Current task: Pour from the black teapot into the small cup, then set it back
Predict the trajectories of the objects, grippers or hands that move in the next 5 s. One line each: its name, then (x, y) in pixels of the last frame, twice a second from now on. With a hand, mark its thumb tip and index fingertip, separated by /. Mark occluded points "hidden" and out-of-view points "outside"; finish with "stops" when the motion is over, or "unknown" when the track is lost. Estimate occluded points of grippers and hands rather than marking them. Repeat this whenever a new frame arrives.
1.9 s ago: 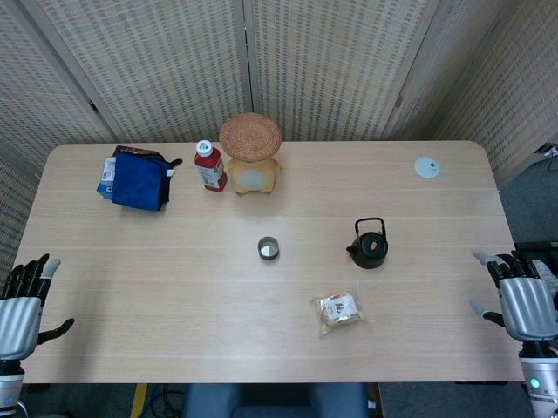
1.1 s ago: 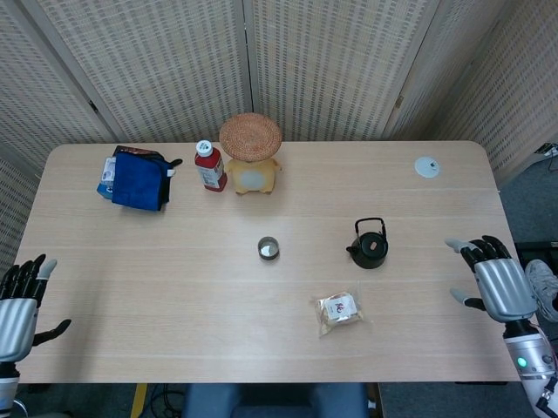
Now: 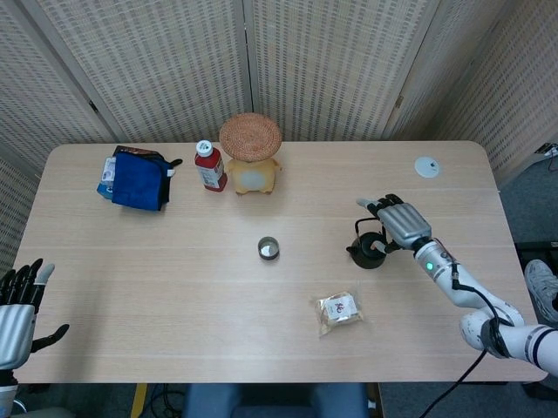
left robot hand: (68, 325)/(53, 265) (68, 326)/(52, 266) (65, 327)/(50, 267) (65, 327)/(49, 266) (64, 327)/(47, 266) (61, 328)/(43, 268) stops
right robot hand: (374, 244)/(357, 201) (365, 231)/(350, 199) (361, 232)/(347, 203) (364, 229)/(350, 200) (366, 233)/(350, 203) (373, 257)/(353, 220) (385, 273)/(367, 239) (392, 285)/(375, 252) (378, 285)/(374, 254) (371, 284)/(375, 257) (367, 285)/(372, 259)

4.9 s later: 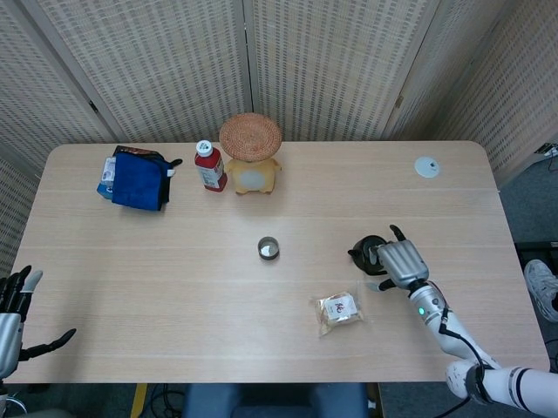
black teapot: (371, 255) (371, 255) (371, 255) (372, 256) (373, 257) (369, 256) (361, 253) (352, 244) (345, 239) (328, 231) (306, 229)
left robot hand: (75, 329)/(42, 271) (74, 329)/(40, 272) (75, 330)/(41, 272) (75, 330)/(41, 273) (74, 330)/(39, 273) (71, 331)/(36, 273) (71, 331)/(35, 273) (67, 332)/(30, 274) (64, 332)/(25, 275) (61, 333)/(21, 276) (60, 335)/(18, 279)
right robot hand: (367, 285)/(372, 259) (365, 287)/(371, 260) (368, 293)/(372, 264) (375, 297)/(374, 266) (382, 285)/(374, 264) (368, 266)/(367, 256) (345, 258)/(357, 248) (335, 244)/(347, 238) (327, 234)/(337, 232) (307, 229)/(315, 225) (284, 229)/(291, 225)

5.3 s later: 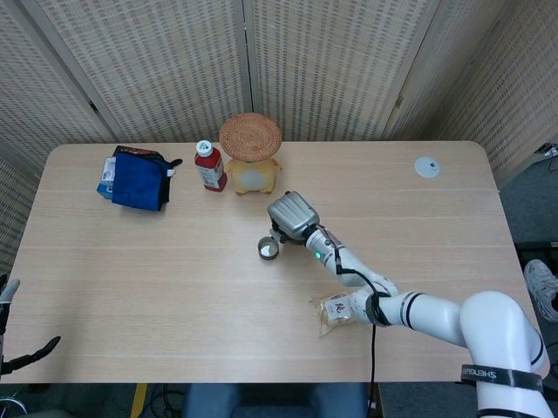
black teapot: (294, 226) (292, 221) (290, 218) (291, 217) (293, 216) (294, 216) (294, 220) (304, 226) (337, 231) (359, 238) (357, 242)
left robot hand: (60, 337)/(19, 280) (59, 338)/(17, 282) (58, 340)/(16, 283) (58, 340)/(16, 284) (58, 339)/(16, 284) (58, 339)/(16, 283) (58, 340)/(16, 283) (60, 339)/(20, 282) (69, 337)/(32, 278) (78, 335)/(43, 277) (80, 334)/(46, 276)
right robot hand: (271, 231)/(277, 226) (264, 232)/(273, 226) (263, 235)/(271, 226) (264, 235)/(272, 226) (265, 235)/(273, 226) (266, 235)/(274, 227) (266, 235)/(275, 227) (280, 230)/(289, 224) (318, 227)/(328, 222) (346, 236)/(356, 228) (352, 246)/(364, 233)

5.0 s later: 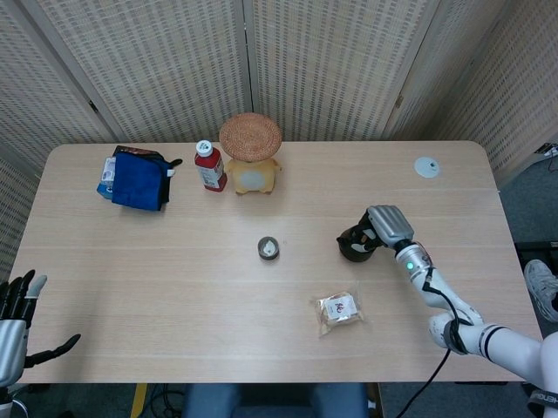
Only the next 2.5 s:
black teapot: (357, 242) (364, 242) (368, 245) stops
right robot hand: (352, 246)/(364, 233) (360, 247)/(369, 234) (364, 251)/(368, 237) (364, 253)/(367, 237) (368, 252)/(365, 226) (377, 249)/(368, 205)

